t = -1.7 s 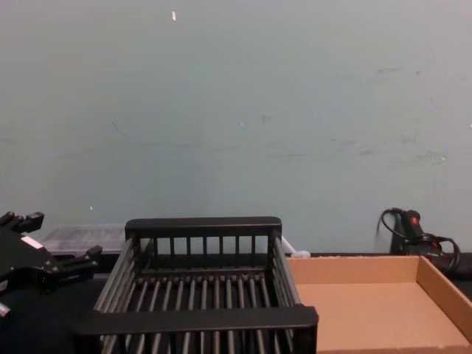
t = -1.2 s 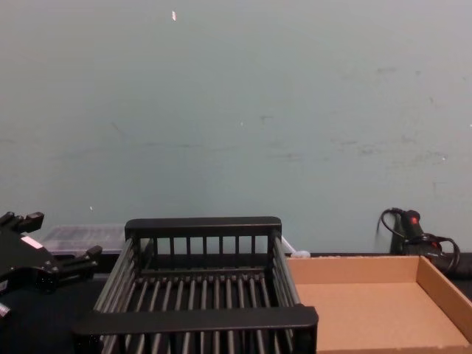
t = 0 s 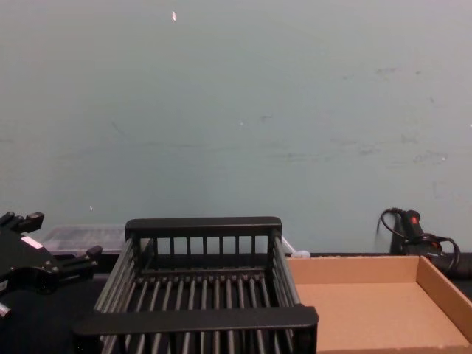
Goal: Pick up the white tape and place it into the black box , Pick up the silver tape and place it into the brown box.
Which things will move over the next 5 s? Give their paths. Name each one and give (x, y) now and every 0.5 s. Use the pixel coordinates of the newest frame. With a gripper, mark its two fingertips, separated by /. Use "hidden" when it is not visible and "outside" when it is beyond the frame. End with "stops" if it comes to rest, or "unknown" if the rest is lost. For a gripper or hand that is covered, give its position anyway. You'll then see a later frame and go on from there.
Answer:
white tape roll: hidden hidden hidden hidden hidden (464, 320) (427, 286) (374, 261) (315, 243) (265, 239) (255, 242)
right gripper: outside outside outside outside outside outside (439, 264)/(446, 256) (385, 238)/(392, 231) (326, 220)/(332, 213) (277, 216)/(283, 209) (266, 219)/(273, 212)

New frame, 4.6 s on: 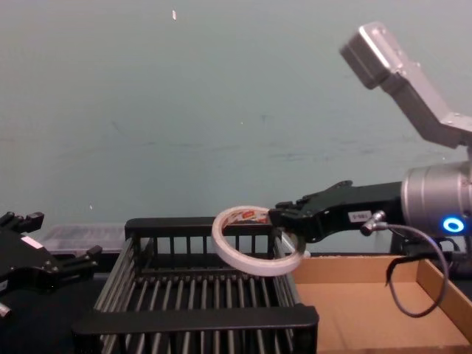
white tape roll: (259, 240) (254, 243) (244, 280) (235, 316) (231, 331) stops
right gripper: (270, 218)/(277, 211) (265, 220)/(272, 212) (259, 226)/(279, 208) (252, 231)/(286, 203) (263, 231)/(302, 198) (295, 235)/(333, 199) (360, 289)/(390, 239) (378, 347)/(398, 312) (371, 353)/(385, 353) outside outside

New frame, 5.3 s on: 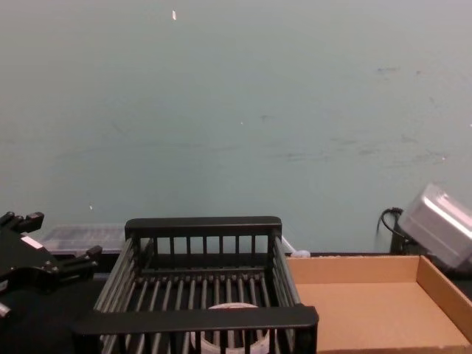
silver tape roll: hidden hidden hidden hidden hidden hidden hidden (400, 305) (399, 310) (399, 315) (398, 319)
right gripper: outside outside outside outside outside outside outside (399, 286)/(411, 277) (400, 283)/(417, 272) (401, 281)/(423, 266) (400, 281)/(430, 262)

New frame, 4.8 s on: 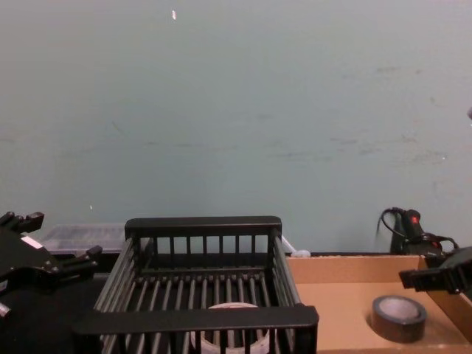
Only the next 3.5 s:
right gripper: (402, 280)/(427, 263) (397, 283)/(433, 261) (405, 275)/(449, 244) (427, 265)/(468, 226) (440, 274)/(471, 240) (445, 278)/(471, 245) stops

